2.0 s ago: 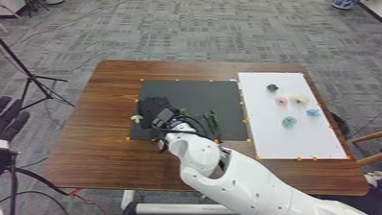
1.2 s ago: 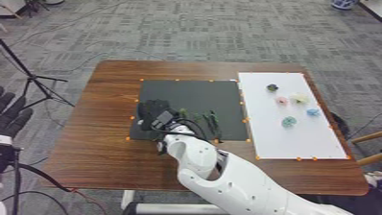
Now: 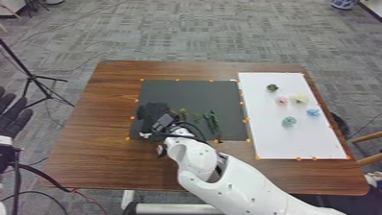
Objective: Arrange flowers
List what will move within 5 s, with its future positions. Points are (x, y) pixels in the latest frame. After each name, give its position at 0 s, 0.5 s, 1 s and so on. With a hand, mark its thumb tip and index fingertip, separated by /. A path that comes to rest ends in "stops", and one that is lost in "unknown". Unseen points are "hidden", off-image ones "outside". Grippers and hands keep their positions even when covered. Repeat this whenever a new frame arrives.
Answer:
pale teal flower head: (289, 122) (289, 122) (289, 122) (289, 122) hidden (268, 118) (213, 101) (186, 101) (170, 106) (154, 110) (152, 111)
left robot hand: (0, 99)/(2, 88) (0, 110)/(0, 99) (0, 115)/(0, 102) (0, 121)/(0, 107) (0, 119)/(0, 105) (0, 114)/(0, 100) (0, 94)/(9, 83) (8, 86)/(22, 76) (17, 81)/(37, 73) (27, 77)/(51, 70) (29, 79)/(54, 73)
right robot hand: (143, 131)/(138, 116) (200, 100)/(199, 88) (270, 115)/(270, 97) (293, 127)/(292, 112) (286, 132)/(285, 121) (274, 130)/(268, 118) (216, 107)/(210, 98) (188, 105)/(184, 96) (171, 108)/(168, 100) (154, 112)/(152, 103) (151, 113)/(150, 104)

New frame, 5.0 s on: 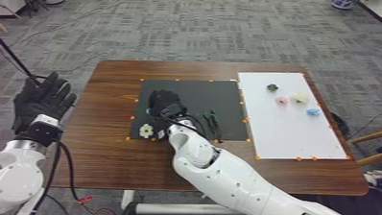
left robot hand: (29, 79)/(54, 73) (23, 88)/(49, 80) (23, 87)/(50, 78) (24, 85)/(50, 77) (21, 83)/(49, 76) (31, 80)/(58, 75) (30, 82)/(56, 75) (30, 80)/(57, 72) (5, 70)/(36, 61) (0, 76)/(22, 64) (0, 79)/(17, 66)
right robot hand: (151, 113)/(150, 104) (153, 112)/(153, 100) (153, 112)/(153, 100) (154, 111)/(153, 96) (150, 105)/(149, 91) (148, 115)/(146, 104) (149, 116)/(150, 105) (143, 113)/(145, 103) (204, 82)/(207, 73) (266, 101)/(270, 87) (298, 119)/(301, 105)

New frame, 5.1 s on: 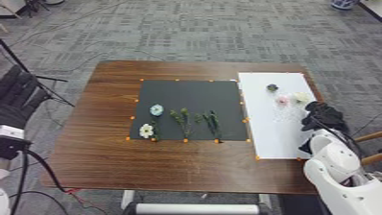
blue flower head: hidden hidden hidden hidden hidden (254, 106) (207, 102) (178, 98) hidden (175, 106) hidden
left robot hand: (0, 79)/(17, 66) (7, 76)/(38, 66) (17, 71)/(47, 61) (13, 69)/(43, 59) (3, 75)/(35, 65) (0, 83)/(17, 73) (2, 88)/(21, 78) (9, 86)/(38, 76) (17, 83)/(45, 73) stops
right robot hand: (303, 122)/(306, 108) (307, 115)/(311, 102) (309, 116)/(313, 106) (309, 120)/(313, 110) (306, 121)/(307, 110) (264, 109)/(261, 101) (208, 102)/(201, 95) (177, 99)/(171, 94) (172, 102)/(167, 96) (172, 107)/(168, 99) (173, 110)/(170, 99)

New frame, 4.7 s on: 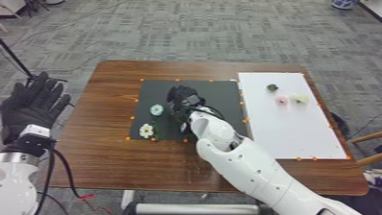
pink flower head: (282, 101) (282, 101) hidden hidden hidden hidden (227, 89) (211, 91) (190, 94) hidden hidden
left robot hand: (18, 84)/(44, 73) (16, 84)/(42, 74) (10, 84)/(37, 73) (4, 83)/(31, 71) (0, 83)/(26, 71) (0, 84)/(28, 71) (0, 86)/(32, 73) (2, 84)/(35, 73) (4, 82)/(38, 72) (6, 82)/(38, 72) (8, 82)/(38, 72)
right robot hand: (173, 110)/(168, 100) (173, 110)/(171, 99) (208, 109)/(208, 97) (243, 108)/(244, 96) (271, 107)/(273, 95) (271, 109)/(271, 100) (246, 100)/(242, 91) (212, 95)/(205, 87) (189, 100)/(183, 92) (190, 108)/(185, 98) (190, 114)/(186, 102)

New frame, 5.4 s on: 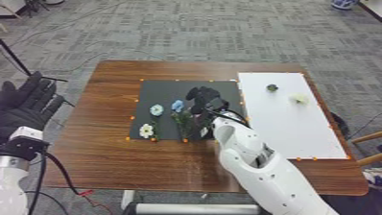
cream carnation flower head: (299, 99) (299, 99) (299, 99) (299, 99) hidden hidden hidden hidden hidden (223, 94) (210, 104)
left robot hand: (8, 82)/(38, 73) (3, 83)/(35, 73) (2, 84)/(33, 74) (0, 85)/(30, 74) stops
right robot hand: (192, 111)/(187, 98) (199, 105)/(195, 94) (207, 104)/(204, 94) (247, 90)/(253, 75) (276, 89)/(285, 74) (288, 93)/(293, 81) (291, 98)/(294, 87) (289, 100)/(292, 88) (264, 92)/(266, 80) (228, 98)/(223, 88) (214, 107)/(209, 99)

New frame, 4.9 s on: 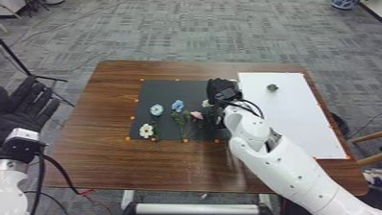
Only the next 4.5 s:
left robot hand: (0, 88)/(31, 77) (0, 89)/(26, 77) (0, 91)/(22, 78) (0, 91)/(20, 78) (0, 90)/(16, 78) (0, 90)/(17, 79) (0, 90)/(18, 78) stops
right robot hand: (214, 107)/(209, 99) (214, 109)/(209, 99) (213, 110)/(209, 100) (219, 102)/(215, 92) (238, 81)/(238, 66) (255, 82)/(259, 66) (267, 92)/(270, 81) (266, 93)/(269, 84) (254, 100)/(257, 91) (235, 116)/(237, 107)

